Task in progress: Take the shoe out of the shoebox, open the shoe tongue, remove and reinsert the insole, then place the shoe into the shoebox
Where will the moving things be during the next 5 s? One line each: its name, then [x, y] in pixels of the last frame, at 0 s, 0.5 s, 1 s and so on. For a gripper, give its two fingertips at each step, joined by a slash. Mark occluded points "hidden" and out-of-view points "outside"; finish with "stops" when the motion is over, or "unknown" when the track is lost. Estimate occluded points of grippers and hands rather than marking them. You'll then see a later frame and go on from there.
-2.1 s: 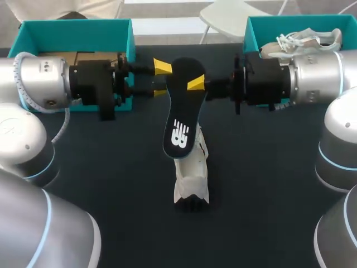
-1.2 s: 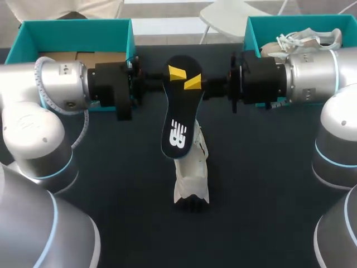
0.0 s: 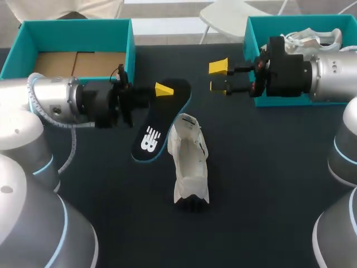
black insole: [163, 119] [164, 121] [163, 123] [163, 128] [156, 141] [154, 152] [156, 154] [156, 154] [158, 173] [163, 179] [163, 178]
robot's left gripper: [173, 95]/[173, 98] [173, 97]/[174, 99] [173, 97]/[174, 99] [175, 102]/[175, 105] [167, 120]/[167, 123] [169, 134]/[169, 137] [170, 133]/[170, 136] [170, 133]/[170, 136] [169, 151]/[169, 154] [170, 162]/[171, 164] [171, 161]/[172, 163]
robot's right gripper: [209, 73]/[210, 88] [206, 76]/[214, 86] [213, 98]/[222, 88] [212, 109]/[221, 84] [218, 138]/[222, 105] [225, 166]/[221, 132] [226, 163]/[220, 130] [225, 163]/[219, 130] [225, 171]/[214, 141] [224, 172]/[211, 143] [223, 174]/[212, 144]

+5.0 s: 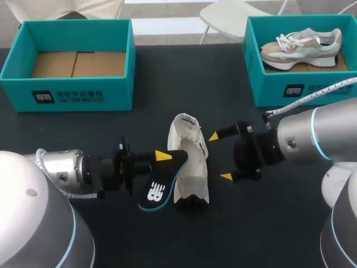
black insole: [163, 178] [163, 178] [168, 178] [183, 179] [187, 180] [187, 179] [188, 176] [190, 175] [192, 174] [193, 173] [192, 171]
robot's left gripper: [171, 161]/[172, 163] [171, 161]/[172, 163] [176, 160]/[176, 163] [191, 162]/[191, 165] [193, 165]/[193, 167] [192, 165]/[192, 168] [192, 167]/[192, 169] [191, 164]/[191, 166] [192, 163]/[192, 166] [194, 156]/[194, 168] [195, 162]/[195, 173]
robot's right gripper: [223, 174]/[212, 144] [224, 173]/[215, 141] [219, 175]/[213, 143] [214, 177]/[210, 146] [217, 179]/[213, 148] stops

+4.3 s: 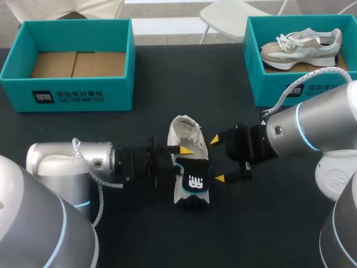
black insole: [194, 174] [192, 171] [191, 169] [191, 168] [192, 170] [193, 169] [192, 165] [192, 162] [191, 160] stops
robot's left gripper: [193, 156]/[193, 167] [194, 159]/[195, 170] [194, 169]/[194, 172] [191, 168]/[191, 170] [193, 160]/[193, 172] [192, 172]/[192, 174] [188, 169]/[188, 171] [190, 162]/[190, 172] [191, 172]/[191, 173] [187, 169]/[187, 170] [190, 162]/[190, 169]

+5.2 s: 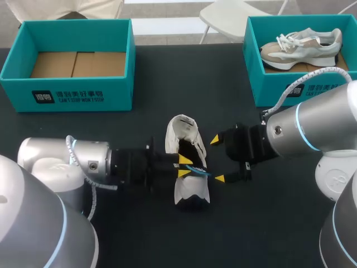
robot's left gripper: [191, 165]/[191, 171] [191, 170]/[191, 171] [191, 163]/[190, 171] [193, 168]/[193, 171] [188, 170]/[187, 171] [188, 161]/[187, 172] [185, 163]/[183, 174] [185, 162]/[183, 174] [180, 152]/[176, 164] [184, 141]/[172, 159] [189, 135]/[166, 160]
robot's right gripper: [218, 179]/[213, 148] [218, 179]/[213, 148] [218, 179]/[213, 148] [218, 179]/[213, 148] [218, 179]/[213, 148] [218, 179]/[213, 148] [218, 179]/[213, 148] [218, 179]/[213, 148] [218, 179]/[213, 148] [218, 179]/[213, 148] [226, 165]/[222, 135]

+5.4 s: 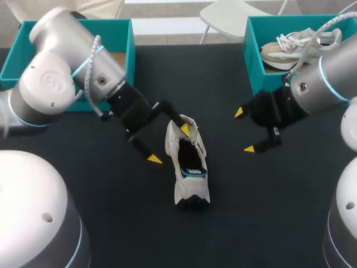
robot's left gripper: [187, 139]/[163, 162] [185, 131]/[159, 147] [179, 134]/[173, 136] [178, 146]/[177, 146] [193, 162]/[192, 162] [195, 173]/[194, 173] [196, 178]/[195, 178] [194, 180]/[194, 180] [197, 188]/[196, 189] [197, 180]/[197, 180] [193, 184]/[193, 184]
robot's right gripper: [246, 151]/[238, 122] [265, 139]/[256, 109] [270, 138]/[260, 108] stops

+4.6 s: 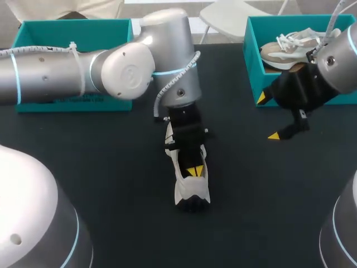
robot's left gripper: [197, 179]/[196, 179] [194, 185]/[193, 186] [194, 195]/[193, 195] [191, 191]/[190, 192] [190, 183]/[189, 183] [187, 172]/[186, 172] [189, 176]/[189, 176] [193, 180]/[193, 180] [196, 191]/[195, 191] [196, 190]/[196, 190] [195, 182]/[194, 182]

